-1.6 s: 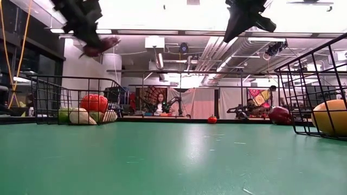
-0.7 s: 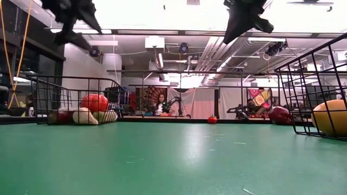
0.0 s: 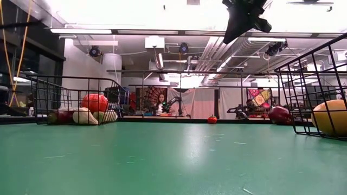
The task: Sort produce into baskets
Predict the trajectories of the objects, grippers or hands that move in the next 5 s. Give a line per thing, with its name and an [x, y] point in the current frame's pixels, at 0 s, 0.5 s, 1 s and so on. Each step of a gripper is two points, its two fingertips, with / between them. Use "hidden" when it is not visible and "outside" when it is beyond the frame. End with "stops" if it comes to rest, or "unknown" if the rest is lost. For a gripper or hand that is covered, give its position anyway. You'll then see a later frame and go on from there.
orange-brown potato: hidden hidden hidden hidden [64, 107] [52, 108] [11, 111] [17, 113] stops
robot's left gripper: outside outside outside outside [71, 87]/[55, 85] [106, 59]/[107, 56] [93, 68]/[88, 60] [68, 86]/[49, 73] [73, 82]/[58, 70] [59, 80]/outside [52, 99]/outside

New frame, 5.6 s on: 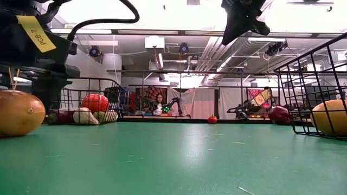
orange-brown potato: [14, 113] [60, 48] [74, 44] [81, 57] [85, 66] [74, 101] stops
red bell pepper: [94, 104] [94, 104] [94, 104] [94, 104] [94, 104] [102, 103] stops
robot's left gripper: [38, 124]/outside [59, 81]/[31, 73] [80, 42]/[84, 40] [77, 65]/[86, 68] [82, 70]/[91, 73] [88, 75]/[103, 73] [109, 69]/[126, 63] [130, 65]/[141, 50] stops
robot's right gripper: [224, 45]/[224, 45] [224, 45]/[224, 45] [222, 45]/[222, 45] [219, 42]/[219, 42] [219, 42]/[219, 42] [218, 43]/[218, 43] [191, 68]/[191, 68] [205, 98]/[208, 99] [206, 111]/[225, 114] [205, 122]/[223, 125] [216, 124]/[221, 125]

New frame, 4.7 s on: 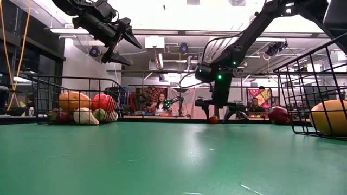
small red strawberry: [213, 120] [216, 119] [220, 77] [284, 42] [343, 11] hidden hidden hidden hidden hidden hidden
robot's right gripper: [208, 123]/[223, 125] [214, 122]/[218, 123] [206, 85]/[210, 86] [283, 44]/[287, 46] outside [329, 2]/outside [257, 59]/[276, 59] [259, 60]/[276, 58] [257, 72]/[279, 70] [264, 100]/[288, 98] [265, 108]/[288, 106]

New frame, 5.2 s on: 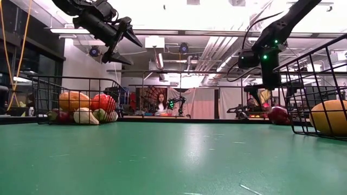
dark red apple: [280, 115] [280, 115] [273, 115] [268, 115] [263, 115] [264, 115] [264, 115] [264, 115] [264, 115] [264, 115] [288, 89]
yellow mango: [334, 118] [330, 118] [325, 118] stops
robot's right gripper: [262, 108]/[285, 108] [276, 101]/[294, 106] [272, 109]/[291, 113] [261, 113]/[283, 115] [248, 116]/[274, 117] [246, 117]/[273, 117] [242, 105]/[264, 103] [244, 87]/[256, 92] [253, 103]/[260, 105] [257, 125]/[265, 122] [251, 103]/[256, 103]

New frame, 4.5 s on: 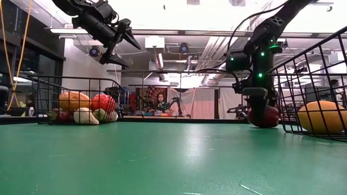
dark red apple: [264, 115] [288, 89] [313, 63] [334, 54] [336, 114] [338, 113] stops
yellow mango: [322, 118] [322, 118] [322, 118] [320, 117] [310, 116] stops
robot's left gripper: [129, 66]/[141, 50] [130, 66]/[141, 50] [129, 67]/[140, 52] [135, 60]/[144, 44] [163, 22]/outside outside outside [89, 12]/[89, 12] [89, 15]/[89, 15] stops
robot's right gripper: [257, 125]/[265, 122] [251, 103]/[256, 103] [269, 44]/[278, 58] [328, 28]/[340, 58] [300, 42]/[301, 65] [260, 47]/[262, 56] [256, 20]/[256, 21] [261, 3]/[261, 3] [252, 9]/[252, 9] [263, 2]/[263, 2] [266, 39]/[265, 39]

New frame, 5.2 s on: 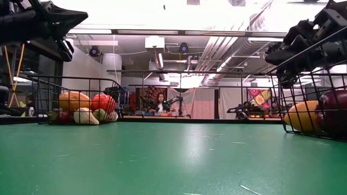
robot's left gripper: [89, 16]/[89, 16] [87, 21]/[87, 21] [87, 28]/[87, 28] [89, 31]/[89, 31] [89, 31]/[89, 31] [89, 31]/[89, 31] [87, 31]/[87, 31] [84, 42]/[84, 42] stops
robot's right gripper: [267, 59]/[267, 59] [280, 38]/[280, 38] [281, 30]/[281, 30] [280, 37]/[280, 37] [279, 44]/[279, 44] stops

